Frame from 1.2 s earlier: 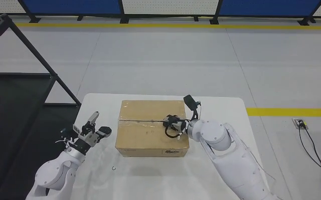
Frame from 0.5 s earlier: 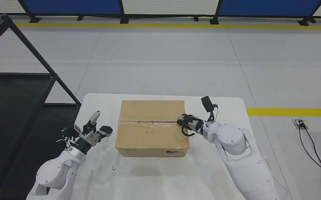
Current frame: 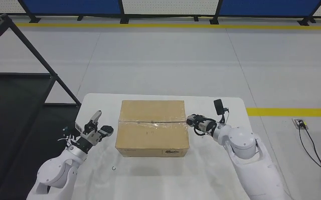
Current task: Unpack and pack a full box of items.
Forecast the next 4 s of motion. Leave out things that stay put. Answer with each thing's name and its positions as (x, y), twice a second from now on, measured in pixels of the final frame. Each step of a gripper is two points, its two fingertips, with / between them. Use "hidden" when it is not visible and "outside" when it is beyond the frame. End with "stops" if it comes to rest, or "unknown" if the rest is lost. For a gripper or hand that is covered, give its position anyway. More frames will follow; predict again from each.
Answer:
brown cardboard box: (152, 129) (152, 129) (152, 129) (149, 128) (144, 126) (145, 126) (147, 126) (149, 126) (150, 126)
robot's left gripper: (110, 128)/(98, 110) (111, 128)/(99, 110) (105, 127)/(91, 109) (100, 129)/(84, 112) (100, 130)/(84, 113) (109, 125)/(98, 107) (114, 126)/(104, 108) (90, 120)/(70, 103) (85, 118)/(63, 101)
robot's right gripper: (188, 116)/(188, 116) (187, 119)/(188, 119) (184, 113)/(184, 113) (170, 116)/(170, 116) (166, 110)/(166, 110) (164, 111)/(165, 111) (159, 112)/(159, 112) (173, 99)/(173, 99) (185, 90)/(186, 106)

